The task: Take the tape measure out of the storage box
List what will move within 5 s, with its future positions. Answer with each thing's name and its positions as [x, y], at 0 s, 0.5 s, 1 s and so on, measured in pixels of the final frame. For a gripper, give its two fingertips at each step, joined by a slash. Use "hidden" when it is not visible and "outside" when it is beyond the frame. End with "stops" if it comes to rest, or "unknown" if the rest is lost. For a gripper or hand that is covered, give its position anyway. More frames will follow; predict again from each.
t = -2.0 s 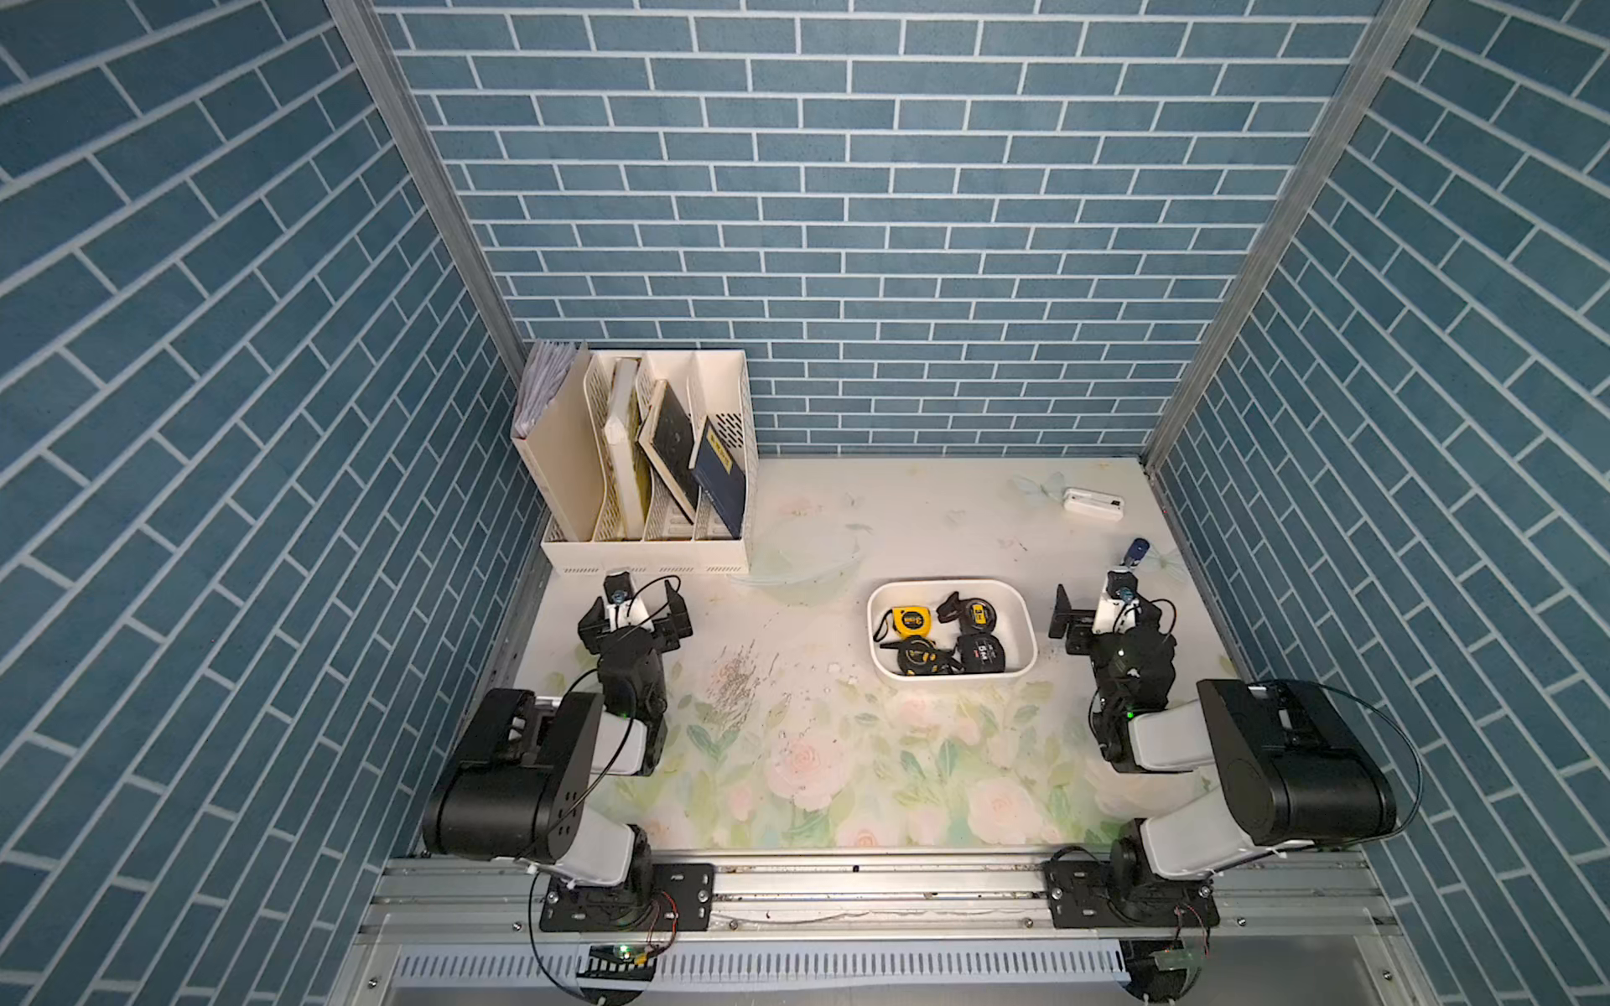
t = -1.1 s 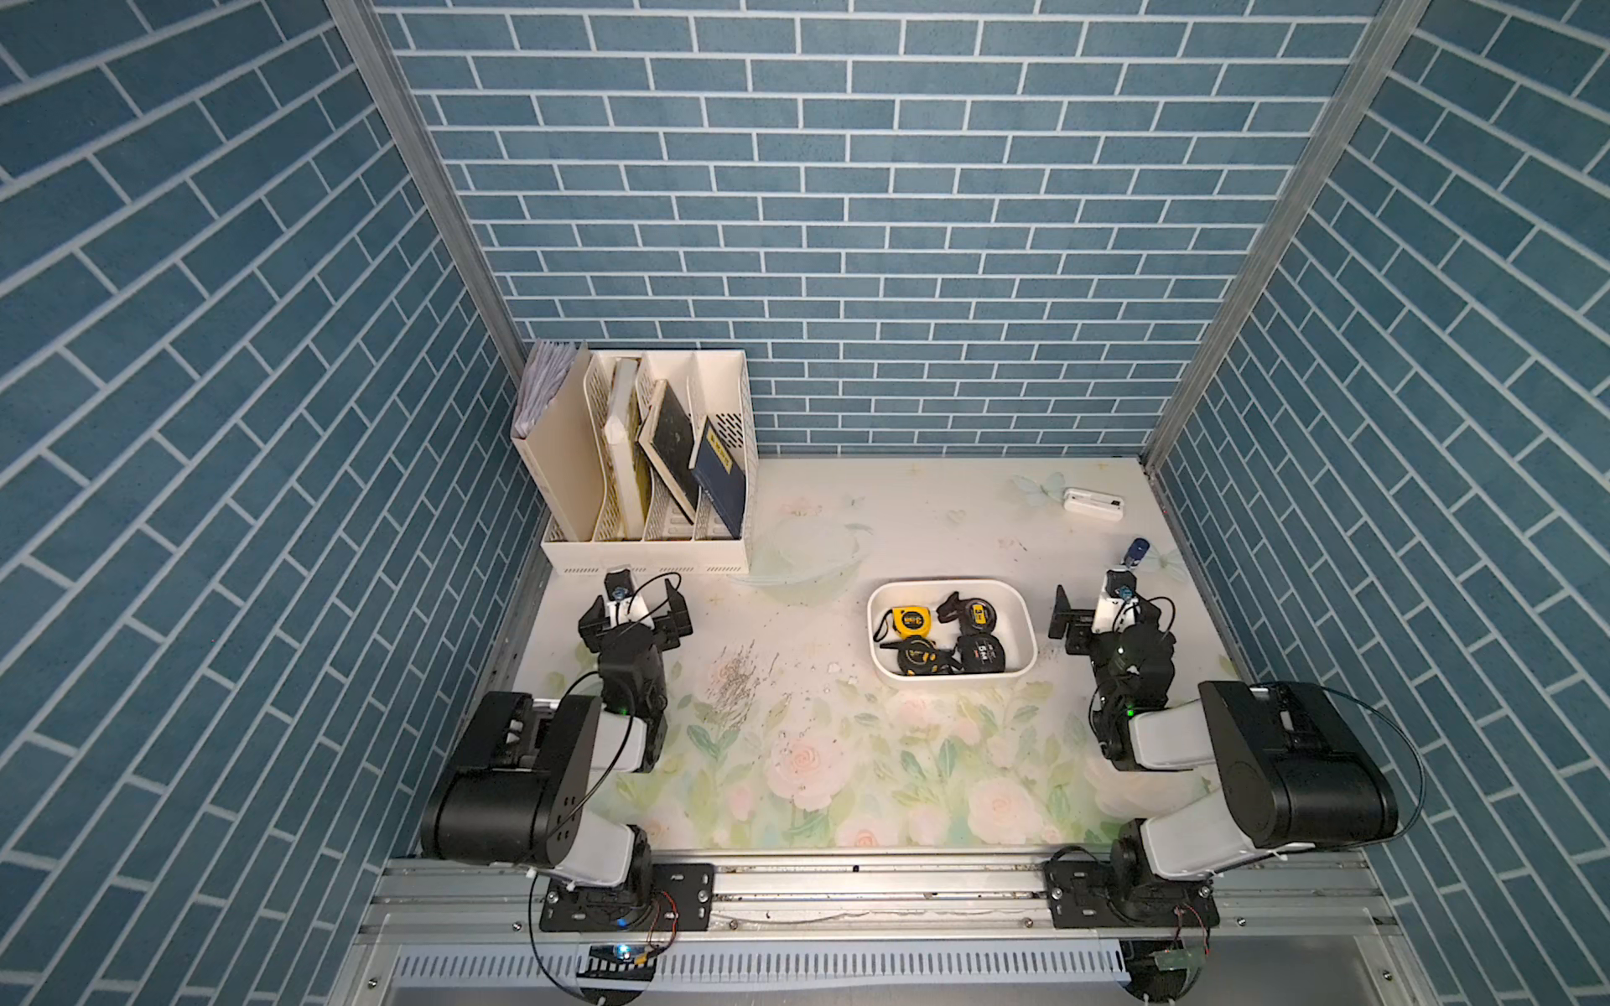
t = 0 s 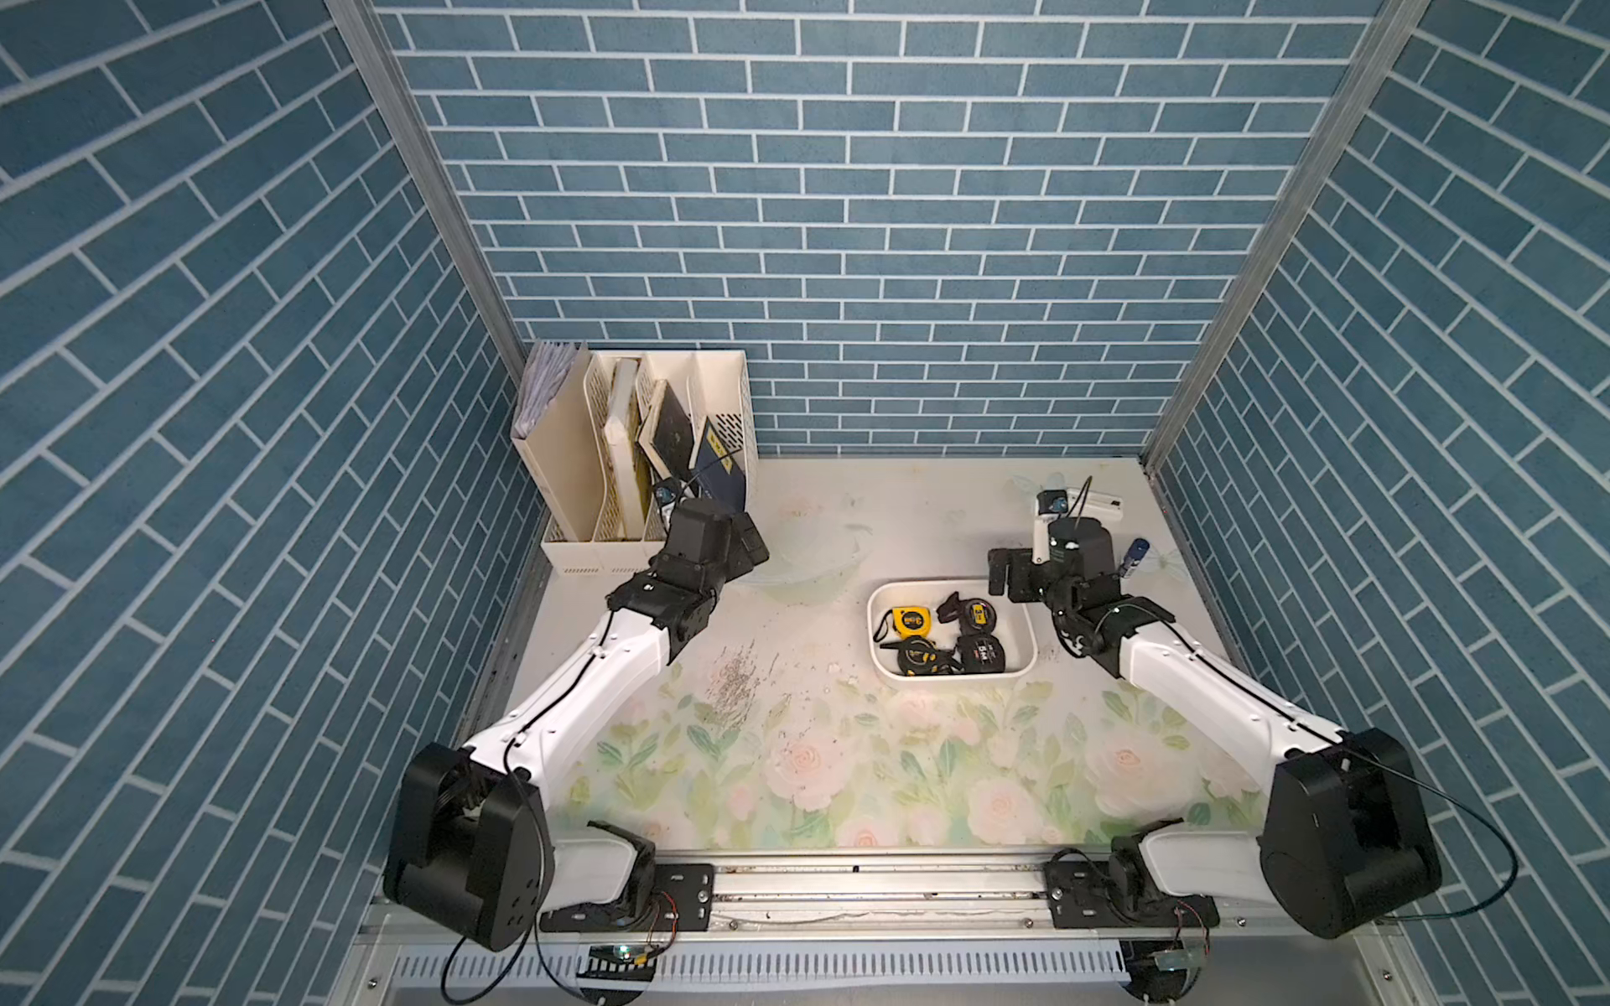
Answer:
small black tape measure with yellow label: [976, 614] [976, 614] [976, 614] hidden hidden hidden [973, 601] [955, 563] [913, 547] [887, 570] [877, 581]
robot's left gripper: [690, 554]/[749, 527] [701, 551]/[757, 520] [705, 558]/[760, 526] [703, 559]/[759, 526] [702, 558]/[758, 525] [702, 559]/[757, 526] [703, 557]/[758, 525] [705, 542]/[761, 510] [711, 502]/[764, 469] [743, 501]/[787, 468] [773, 539]/[813, 504]
robot's right gripper: [990, 554]/[1053, 553] [946, 581]/[994, 578] [945, 597]/[998, 595] [946, 620]/[998, 618] [954, 623]/[1005, 622] [953, 617]/[996, 617] [958, 616]/[992, 617] [952, 549]/[988, 551] [891, 540]/[913, 537] [880, 575]/[886, 562] [873, 584]/[883, 565]

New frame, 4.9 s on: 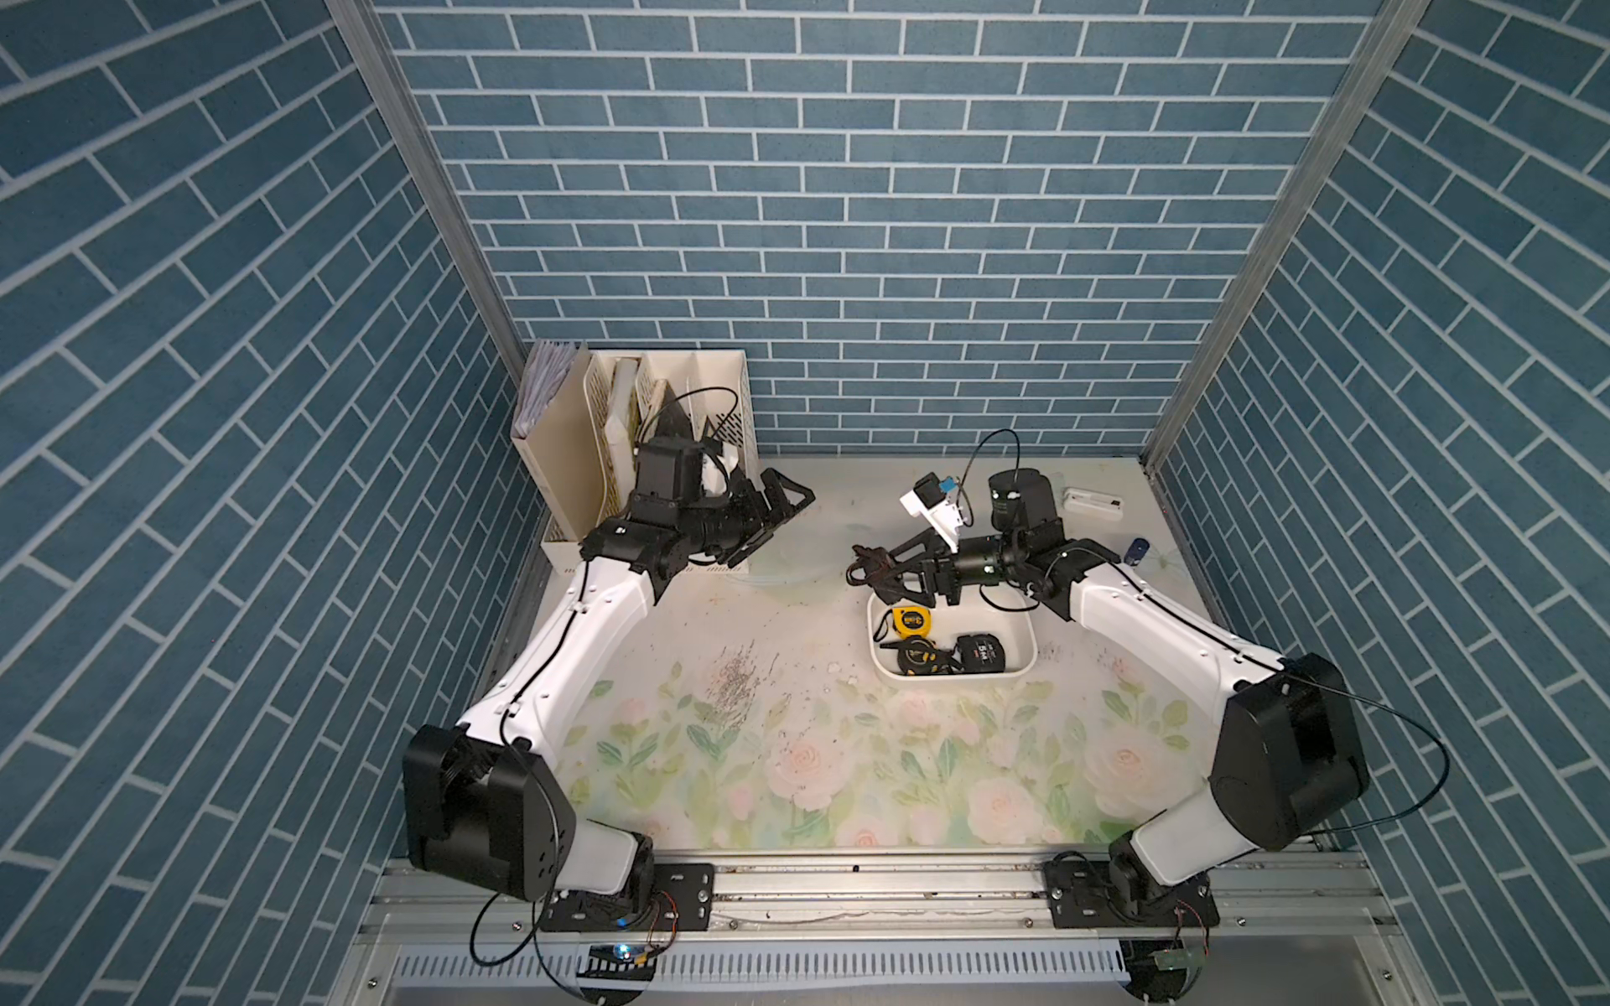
small black tape measure with yellow label: [883, 576] [853, 601] [832, 625] [817, 638] [815, 644] [814, 647] [810, 649] [809, 643] [800, 632] [802, 618] [802, 611]
robot's left gripper: [772, 531]/[812, 496] [772, 594]/[815, 558] [775, 629]/[819, 597] [795, 647]/[836, 617] [806, 642]/[827, 627] [811, 659]/[835, 644] [813, 658]/[830, 647] [806, 646]/[824, 635] [792, 630]/[812, 620] [796, 610]/[815, 601] [796, 610]/[815, 602]
robot's right gripper: [875, 581]/[883, 562] [846, 612]/[859, 588] [825, 638]/[837, 607] [811, 651]/[821, 618] [809, 662]/[818, 628] [809, 665]/[818, 631] [809, 665]/[819, 630] [815, 659]/[832, 614] [860, 627]/[899, 582] [905, 588]/[954, 576] [925, 606]/[975, 602]

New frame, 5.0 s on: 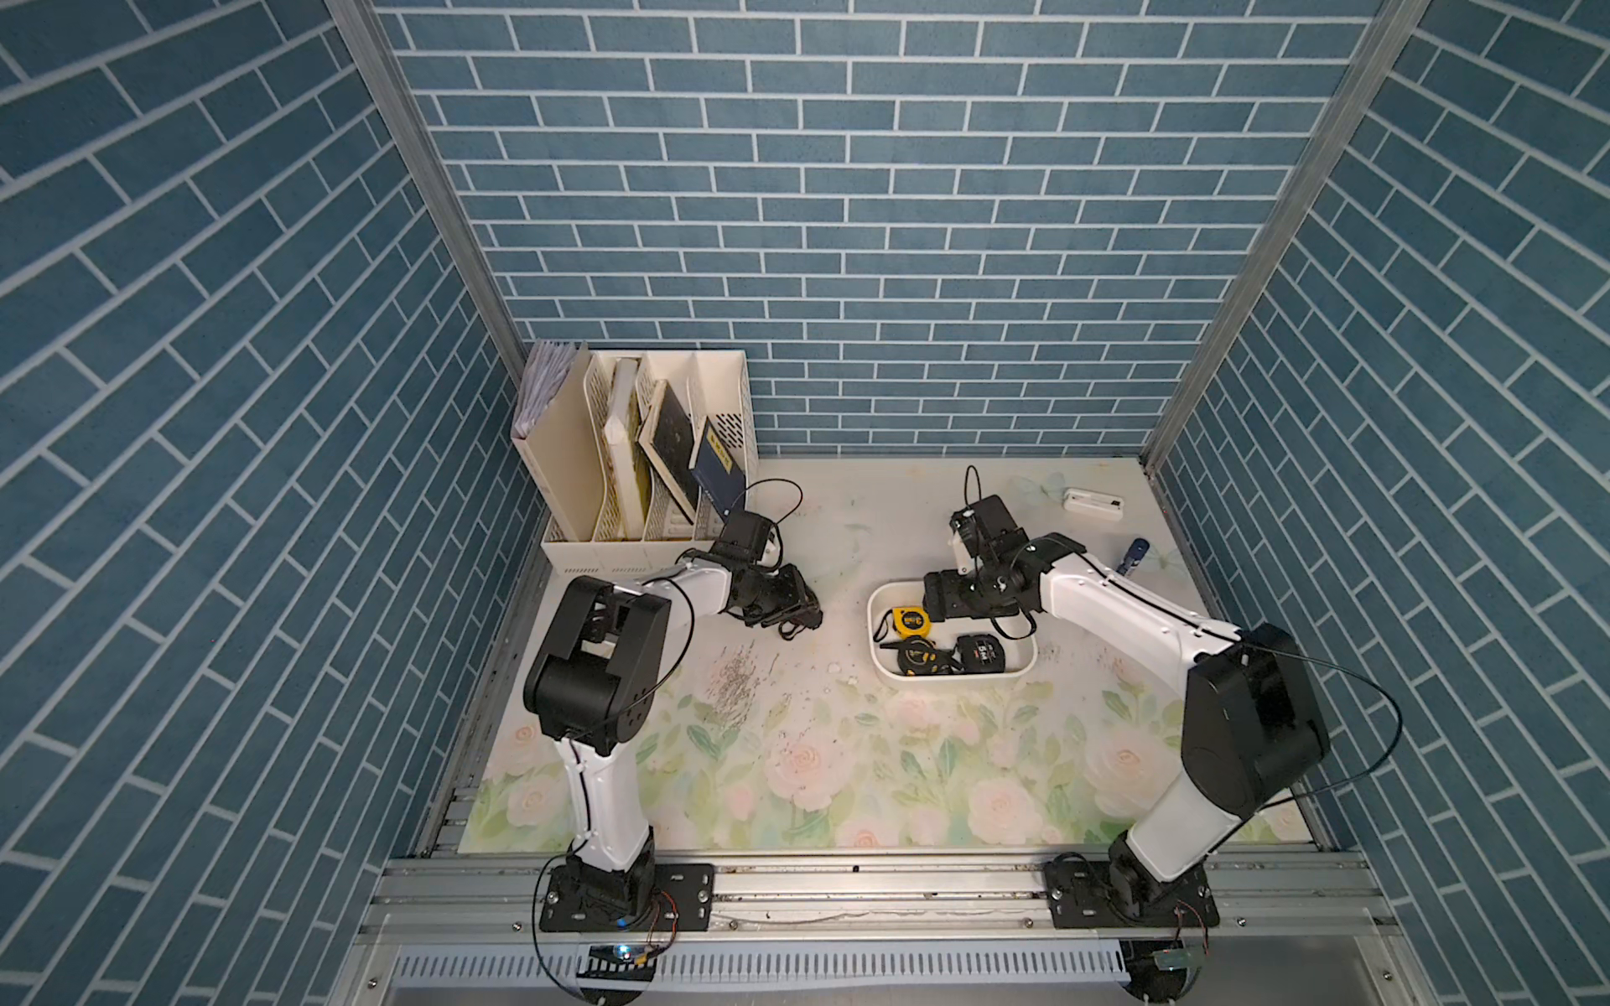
yellow tape measure: [911, 621] [911, 621] [911, 621] [911, 621] [911, 621] [911, 621] [911, 621] [924, 586] [927, 568] [895, 614] [870, 649]
robot's left gripper: [796, 610]/[815, 602] [785, 612]/[818, 597] [760, 623]/[809, 604] [733, 590]/[788, 568] [720, 581]/[776, 557] [715, 577]/[772, 552] [710, 577]/[768, 551] [725, 555]/[781, 529] [796, 561]/[837, 533] [826, 584]/[861, 561] [848, 651]/[883, 633]
robot's right gripper: [925, 606]/[975, 602] [931, 616]/[981, 612] [921, 616]/[971, 613] [897, 619]/[942, 615] [889, 624]/[933, 619] [893, 622]/[933, 619] [896, 626]/[931, 623] [906, 596]/[943, 590] [909, 575]/[942, 555] [869, 643]/[892, 617] [854, 664]/[875, 635]

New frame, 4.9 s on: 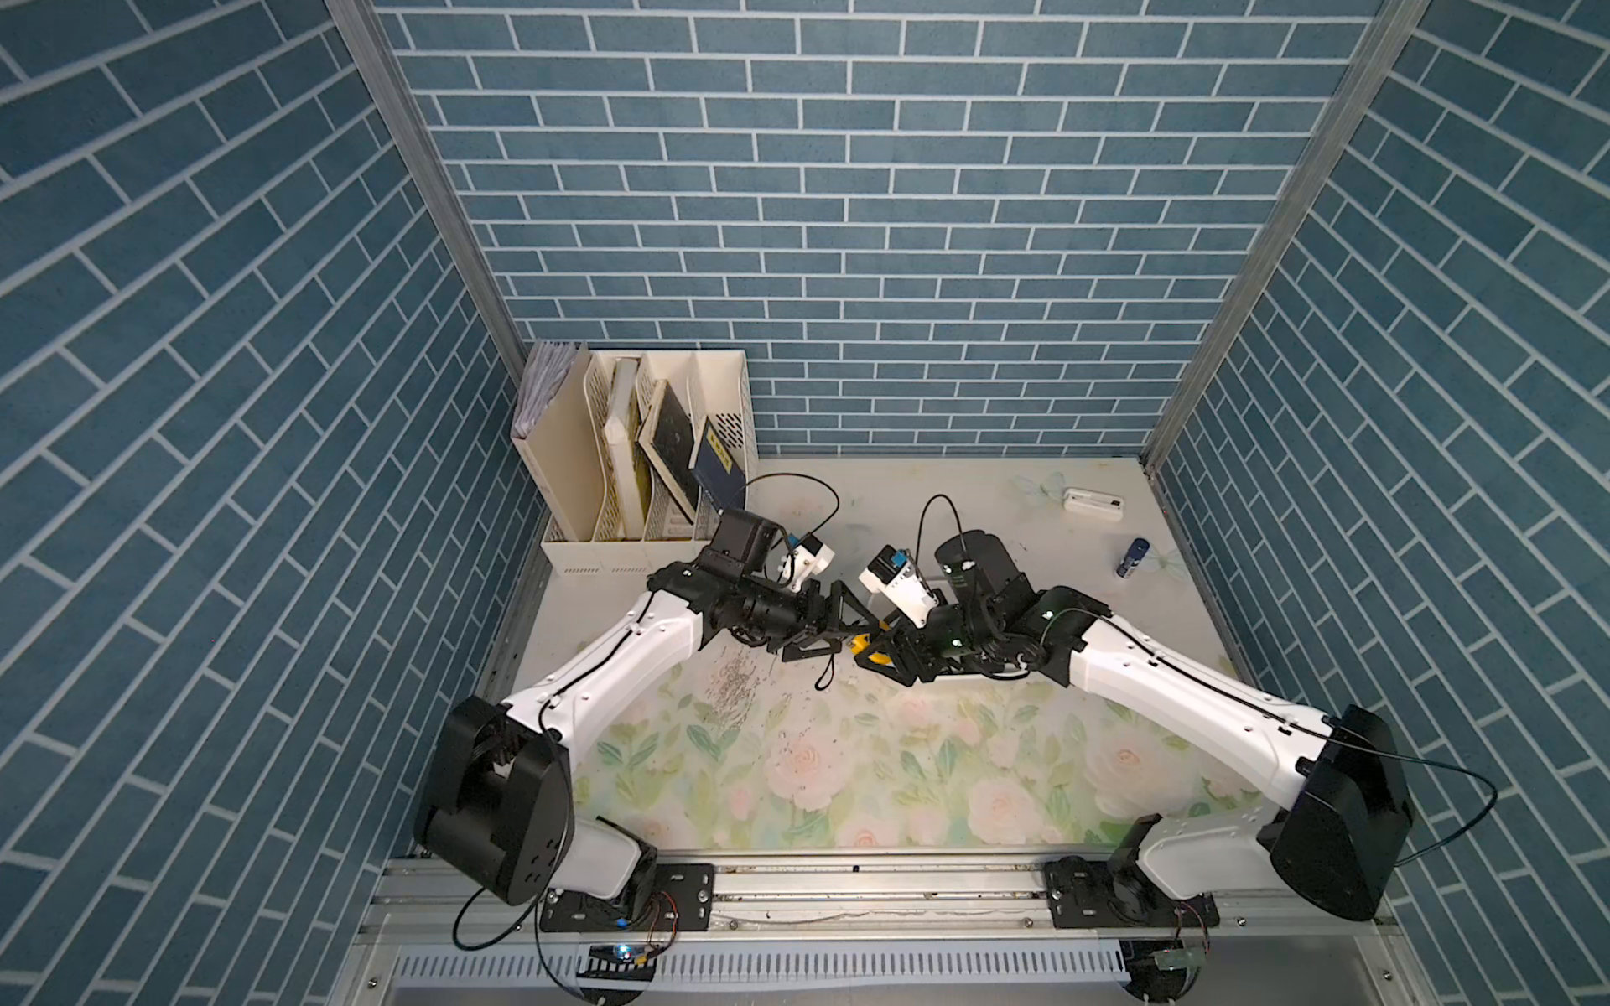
yellow tape measure: [870, 649] [867, 649] [864, 652] [863, 652] [821, 633] [764, 679] [752, 678] [748, 664] [747, 665] [742, 668] [734, 669]
robot's left gripper: [842, 646]/[878, 627] [854, 656]/[878, 644] [857, 659]/[878, 650] [865, 656]/[877, 651] [824, 634]/[838, 628] [756, 695]/[772, 690] [748, 685]/[764, 680] [753, 663]/[770, 657] [737, 668]/[781, 655] [699, 688]/[754, 672] [695, 657]/[754, 638]
robot's right gripper: [857, 660]/[878, 631] [852, 666]/[871, 635] [850, 669]/[870, 638] [851, 669]/[871, 637] [860, 652]/[896, 604] [927, 601]/[981, 588] [953, 619]/[1006, 612] [958, 642]/[1009, 635] [958, 650]/[1009, 643] [958, 659]/[1007, 651] [959, 662]/[999, 655]

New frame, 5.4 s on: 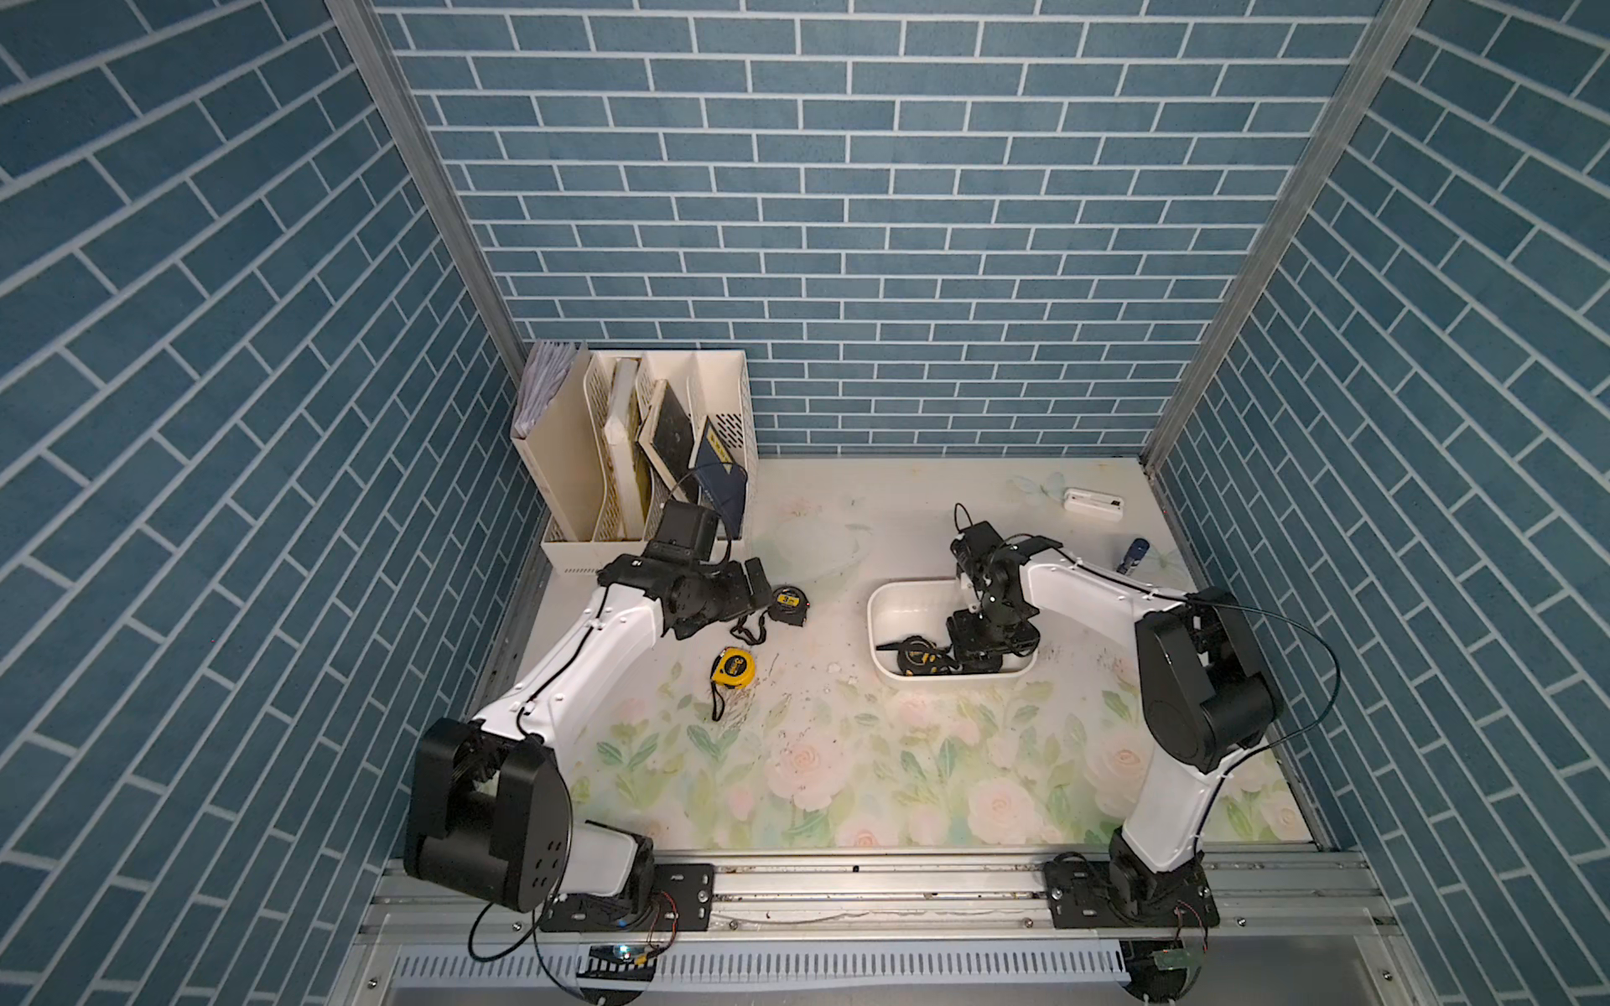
black tape measure with white label: [979, 651] [958, 599] [902, 620] [882, 631] [871, 636] [863, 641] [862, 641] [846, 648] [816, 666] stops
robot's left gripper: [712, 614]/[770, 591] [771, 584]/[816, 557] [829, 566]/[862, 543] [844, 611]/[878, 595] [856, 640]/[888, 627] [861, 642]/[880, 634] [861, 642]/[877, 636] [830, 651]/[848, 644] [805, 667]/[827, 661] stops
robot's right gripper: [960, 658]/[1000, 650] [954, 577]/[996, 568] [886, 636]/[916, 609] [866, 656]/[891, 625] [859, 655]/[883, 622] [853, 659]/[877, 625] [854, 658]/[879, 623] [863, 658]/[902, 606] [920, 609]/[970, 590] [914, 626]/[954, 614] [913, 644]/[954, 632]

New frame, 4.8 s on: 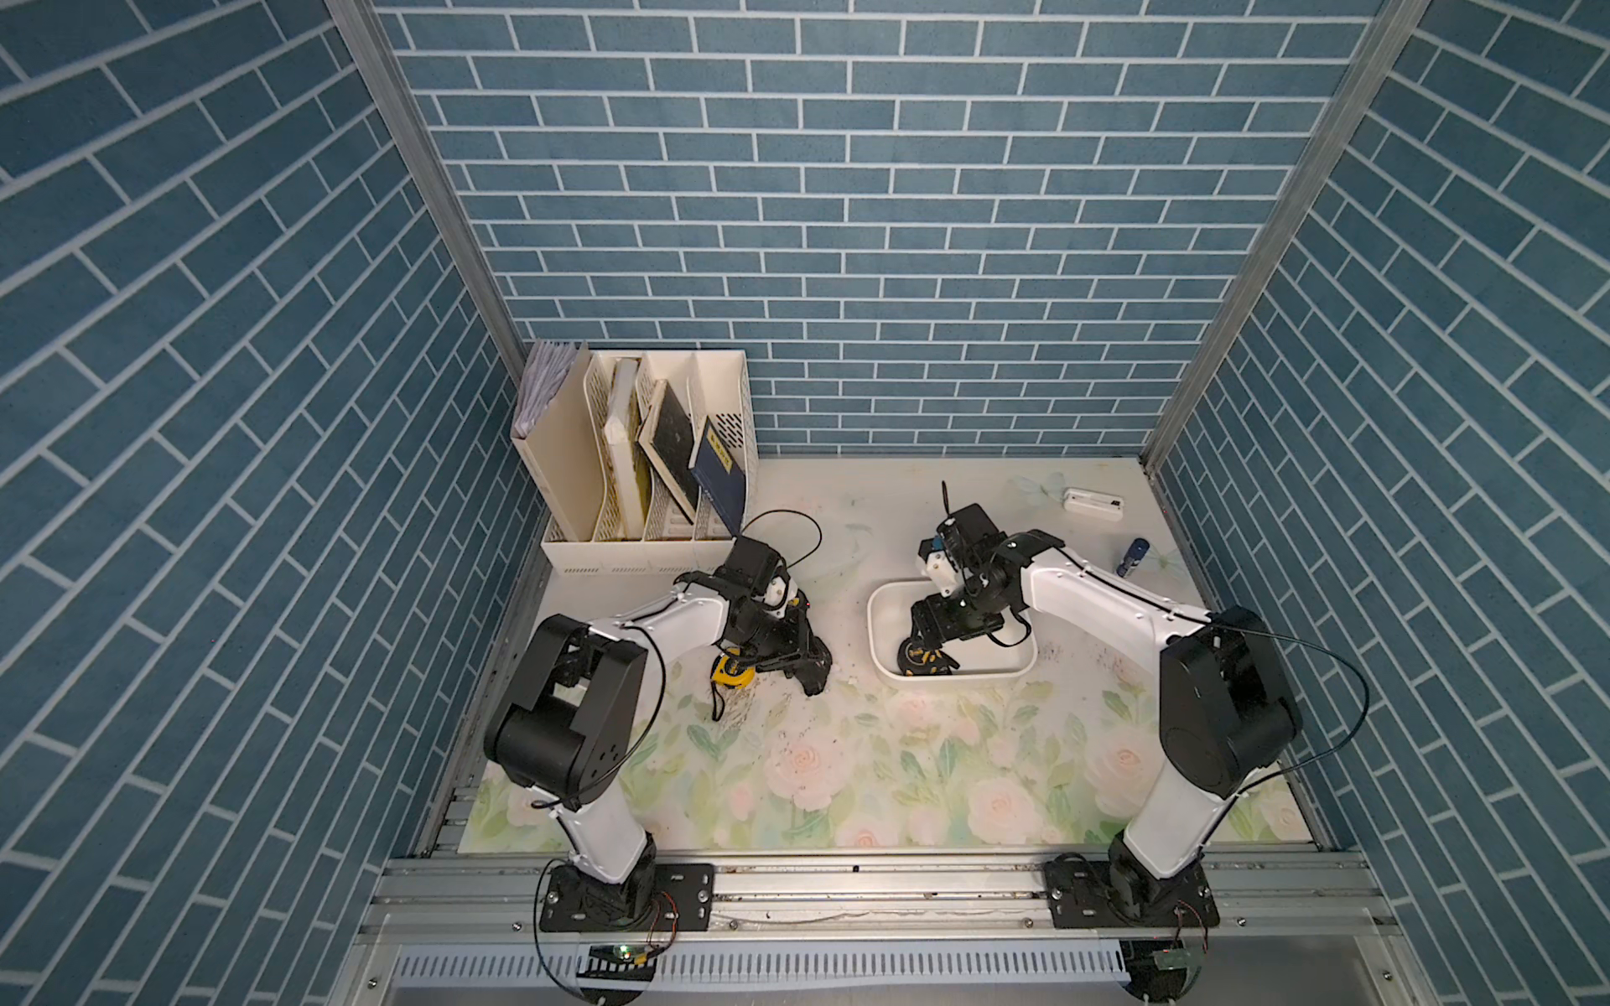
black tape measure with yellow accents: [918, 656] [918, 656] [918, 656] [918, 656] [918, 656] [918, 656] [933, 578] [889, 608] [872, 628] [866, 641] [863, 650]
robot's left gripper: [798, 663]/[820, 657] [781, 665]/[817, 657] [756, 654]/[806, 645] [750, 618]/[805, 609] [741, 603]/[799, 592] [736, 592]/[794, 579] [765, 542]/[808, 528] [836, 557]/[863, 544] [852, 611]/[880, 598] [853, 644]/[883, 632] [856, 661]/[881, 651]
robot's right gripper: [913, 642]/[954, 630] [913, 644]/[954, 632] [912, 648]/[953, 636] [896, 657]/[938, 640] [898, 662]/[941, 642] [905, 663]/[940, 647] [918, 583]/[956, 568] [871, 614]/[898, 587] [854, 644]/[876, 613] [853, 657]/[874, 623] [847, 672]/[867, 636]

